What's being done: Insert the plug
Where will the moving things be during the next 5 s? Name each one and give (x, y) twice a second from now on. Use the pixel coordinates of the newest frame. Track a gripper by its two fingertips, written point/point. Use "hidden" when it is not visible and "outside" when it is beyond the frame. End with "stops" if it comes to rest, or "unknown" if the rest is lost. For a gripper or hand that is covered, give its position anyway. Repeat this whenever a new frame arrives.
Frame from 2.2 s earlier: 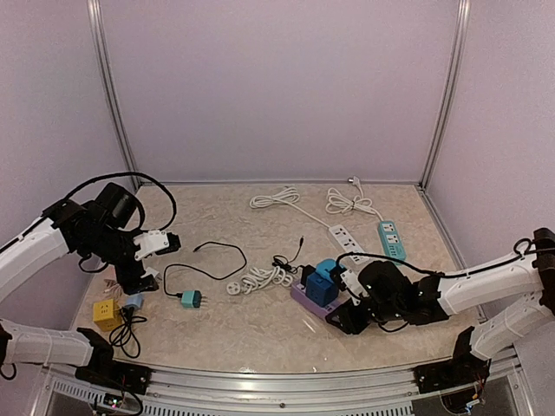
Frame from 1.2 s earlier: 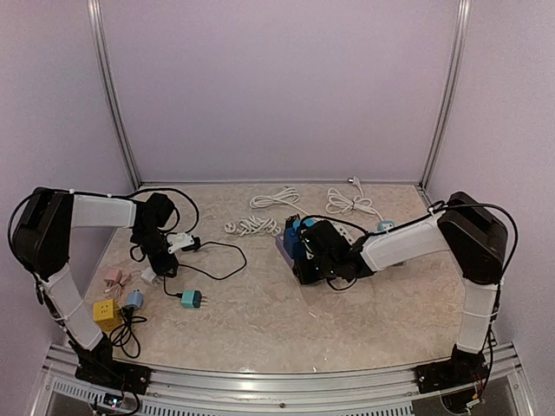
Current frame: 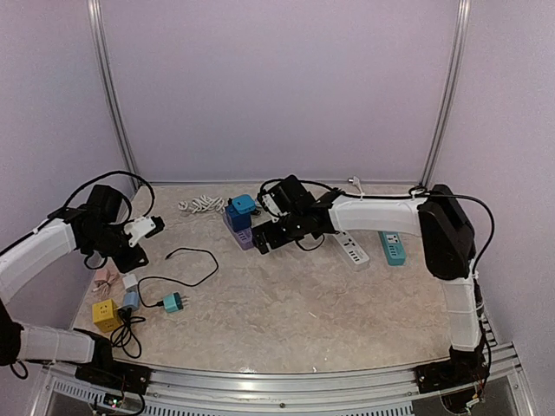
white power strip: (349, 247) (349, 247) (349, 247) (310, 286) (272, 326) (259, 328) hidden hidden (287, 311) stops
robot's left gripper: (140, 253)/(146, 263) (125, 241)/(142, 264) (122, 242)/(139, 264) (109, 251)/(128, 270) (109, 251)/(128, 271) (109, 251)/(128, 270) (107, 255)/(126, 275) (107, 256)/(127, 275) (100, 262)/(120, 280) (91, 279)/(112, 292) (86, 285)/(108, 300)
robot's right gripper: (256, 242)/(285, 230) (331, 246)/(360, 236) (341, 256)/(355, 251) (317, 306)/(329, 296) (253, 327)/(278, 312) (270, 311)/(259, 264) (278, 335)/(239, 322) (269, 332)/(248, 328) (290, 330)/(282, 315) (280, 319)/(287, 295) (274, 282)/(292, 246)

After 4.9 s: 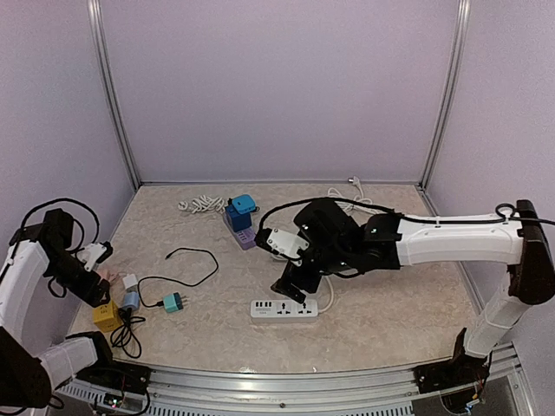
yellow cube socket: (107, 315) (107, 315) (107, 315) (107, 315) (103, 241) (123, 226) (141, 216) (133, 182) (132, 168) (147, 169) (151, 173)
robot's left gripper: (86, 286)/(108, 300) (93, 290)/(108, 315) (105, 305)/(113, 331) (105, 304)/(111, 323) (96, 229)/(109, 247) (125, 210)/(129, 232) (145, 208)/(146, 222) (135, 153)/(139, 167) (116, 139)/(114, 166) (155, 155)/(147, 179) (157, 160)/(150, 183)
robot's right gripper: (274, 289)/(290, 253) (276, 280)/(298, 248) (264, 279)/(285, 251) (255, 284)/(277, 256) (250, 268)/(275, 240) (205, 277)/(225, 226) (168, 268)/(187, 213) (182, 228)/(205, 187) (166, 201)/(183, 160) (144, 198)/(155, 169) (148, 201)/(156, 177)

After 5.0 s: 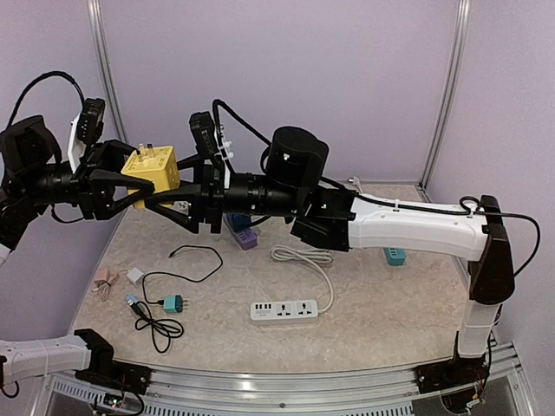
yellow cube socket: (152, 173) (193, 239) (188, 239) (183, 238) (178, 228) (181, 195) (181, 167) (183, 163) (190, 166) (254, 203) (299, 269)
robot's left gripper: (157, 160)/(150, 183) (147, 182)/(144, 239) (168, 210)/(159, 262) (171, 212)/(162, 258) (172, 216)/(167, 247) (172, 176)/(167, 209) (173, 156)/(163, 185) (177, 154)/(166, 181) (177, 152)/(166, 181) (151, 149)/(161, 195) (150, 222)/(162, 254)
robot's right gripper: (148, 201)/(156, 177) (195, 260)/(203, 231) (191, 260)/(198, 226) (187, 258)/(194, 224) (180, 255)/(186, 220) (187, 235)/(212, 188) (189, 186)/(210, 148) (187, 185)/(201, 153) (185, 175)/(197, 149) (248, 187)/(272, 183) (293, 270)/(319, 264)

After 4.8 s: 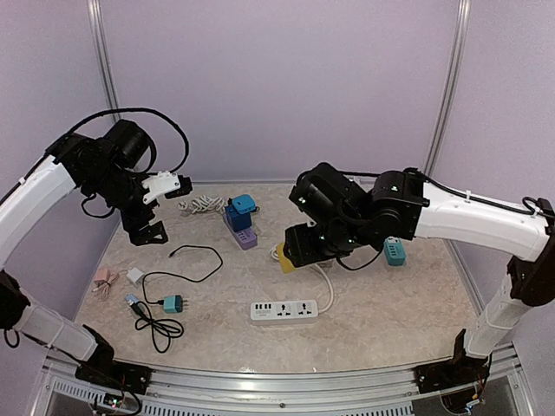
yellow cube socket: (293, 256) (310, 295) (306, 301) stops
robot's left gripper: (155, 206)/(165, 241) (151, 242)/(165, 273) (150, 237)/(166, 268) (148, 236)/(165, 267) (149, 237)/(165, 268) (149, 237)/(165, 268) (144, 236)/(160, 266) (104, 253)/(126, 273) (111, 275)/(124, 293) (135, 300)/(127, 325) (130, 297)/(121, 319)
robot's right gripper: (287, 250)/(312, 245) (298, 290)/(322, 284) (293, 292)/(318, 290) (295, 294)/(320, 292) (296, 297)/(320, 295) (299, 302)/(322, 299) (283, 289)/(323, 281) (301, 253)/(344, 245) (323, 246)/(361, 233) (298, 252)/(334, 235) (275, 256)/(310, 244)

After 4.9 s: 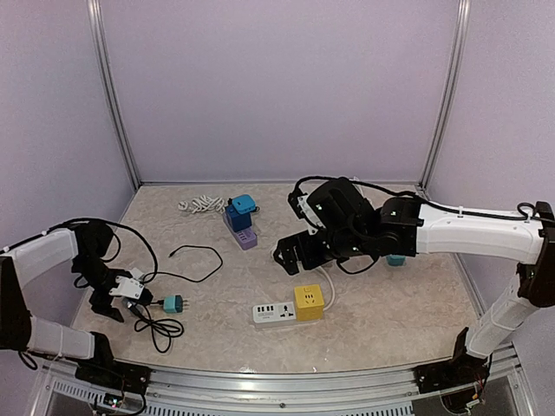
light blue charger with black cable: (131, 302) (129, 304) (139, 282) (156, 238) (174, 212) (183, 205) (184, 204) (185, 206) (193, 206) (197, 210) (196, 216)
robot's left gripper: (132, 297)/(122, 321) (132, 301)/(125, 316) (133, 295)/(131, 302) (153, 226)/(152, 235) (177, 208)/(174, 215) (183, 203)/(181, 210) (183, 200)/(181, 206) (185, 201)/(183, 208) (189, 204)/(187, 210) (193, 207)/(191, 213) (194, 208)/(192, 215)
robot's right gripper: (276, 255)/(311, 242) (269, 261)/(304, 248) (267, 258)/(302, 245) (244, 212)/(273, 192) (185, 213)/(208, 181) (187, 194)/(205, 172) (200, 212)/(214, 189) (182, 192)/(193, 176) (186, 208)/(196, 187) (196, 219)/(205, 195) (197, 210)/(203, 198)

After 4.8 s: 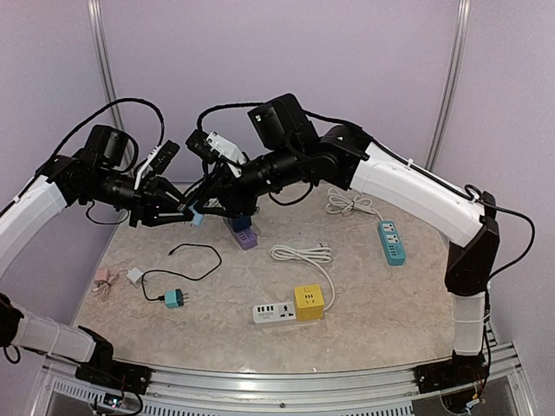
light blue charger with black cable: (196, 215) (196, 217) (198, 222) (213, 235) (283, 254) (301, 281) (306, 285) stops
robot's left gripper: (194, 208)/(192, 215) (194, 211)/(193, 218) (196, 213)/(194, 219) (201, 202)/(198, 223) (186, 203)/(184, 227) (161, 203)/(164, 223) (156, 205)/(160, 223) stops
robot's right gripper: (197, 210)/(204, 197) (196, 213)/(200, 205) (198, 215)/(201, 207) (207, 228)/(210, 220) (282, 252)/(283, 243) (303, 282)/(302, 273) (312, 286)/(310, 277) (313, 286)/(312, 277) (313, 288)/(311, 279) stops

